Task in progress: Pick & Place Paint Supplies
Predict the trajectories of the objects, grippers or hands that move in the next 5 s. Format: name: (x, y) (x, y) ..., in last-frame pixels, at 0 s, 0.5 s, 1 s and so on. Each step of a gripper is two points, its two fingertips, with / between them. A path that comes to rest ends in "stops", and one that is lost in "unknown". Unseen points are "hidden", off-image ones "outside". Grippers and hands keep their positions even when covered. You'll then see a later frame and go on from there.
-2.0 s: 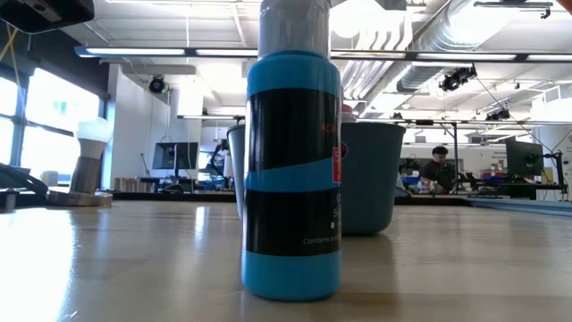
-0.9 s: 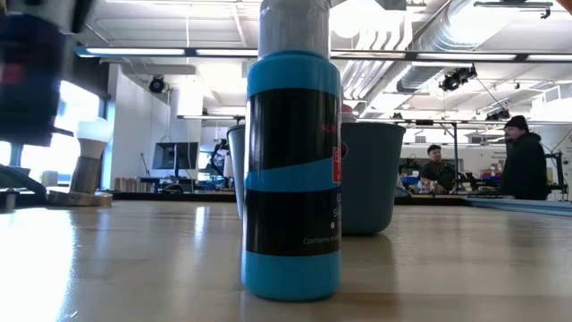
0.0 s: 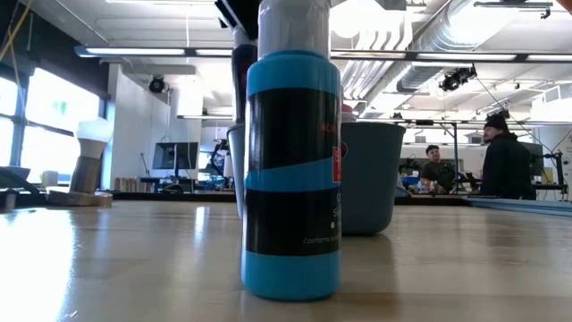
robot's left gripper: (255, 47)/(255, 36) (270, 74)/(271, 63) (277, 104)/(278, 95) (281, 117)/(283, 110) (286, 116)/(289, 107) (283, 118)/(288, 102) (272, 113)/(277, 98) (309, 41)/(320, 17) outside outside outside

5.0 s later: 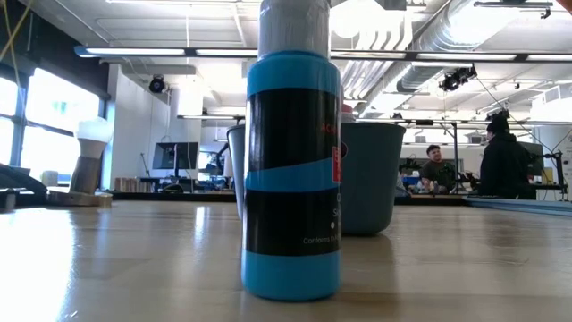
robot's left gripper: outside outside (276, 1)/(287, 0) outside outside outside outside (193, 1)/outside outside outside (202, 7)/outside

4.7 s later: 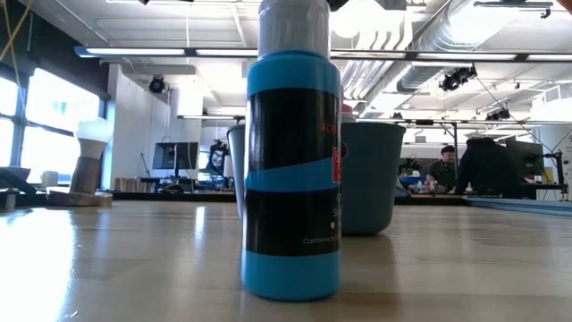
light blue paint bottle: (291, 150) (291, 150) (291, 150) (291, 150) (291, 150) (291, 150) (291, 150) (294, 149) (296, 110) (294, 13) (350, 0)
robot's left gripper: outside (205, 13)/outside (205, 13)/outside (204, 14)/outside (201, 17)/(201, 0) (201, 17)/(201, 0) (200, 19)/(200, 3) (200, 19)/(199, 3) (200, 19)/(199, 3) (199, 20)/(198, 4) (196, 23)/(195, 7)
robot's right gripper: outside outside outside (288, 5)/(249, 66) (331, 57)/(287, 98) (304, 23)/(268, 73) (303, 10)/(266, 66) (296, 20)/(270, 59) (296, 18)/(271, 56) outside outside

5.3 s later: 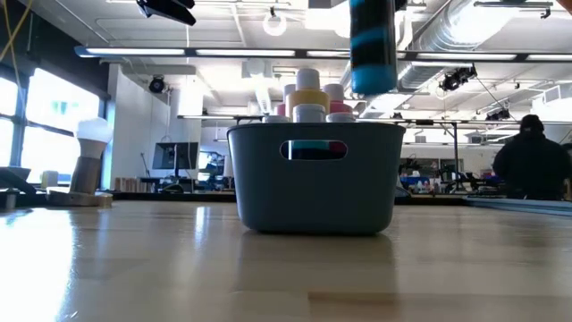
light blue paint bottle: (372, 29) (367, 76) (368, 122) (368, 145) (354, 163) (350, 167) stops
robot's left gripper: (196, 23)/(195, 7) (196, 23)/(196, 8) (196, 24)/(196, 8) (196, 24)/(196, 9) (196, 24)/(196, 9) (196, 24)/(196, 9) (196, 18)/outside (207, 11)/outside (206, 14)/outside (209, 6)/outside outside
robot's right gripper: outside (363, 28)/(354, 45) (360, 71)/(352, 85) (363, 94)/(355, 105) (365, 90)/(351, 109) outside outside outside outside outside outside

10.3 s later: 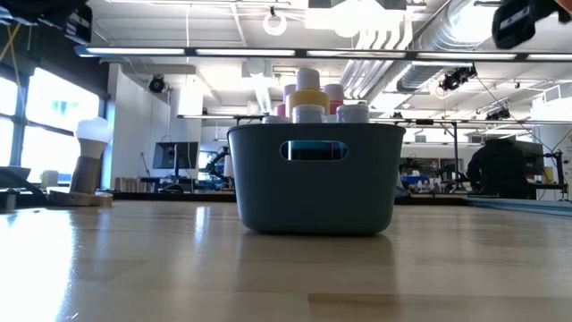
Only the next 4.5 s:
robot's left gripper: outside (117, 42)/(115, 41) (127, 76)/(126, 75) (129, 76)/(128, 75) (122, 74)/(121, 73) stops
robot's right gripper: outside (500, 12)/(500, 13) (495, 15)/(494, 15) (495, 17)/(494, 17) (494, 32)/(493, 32) stops

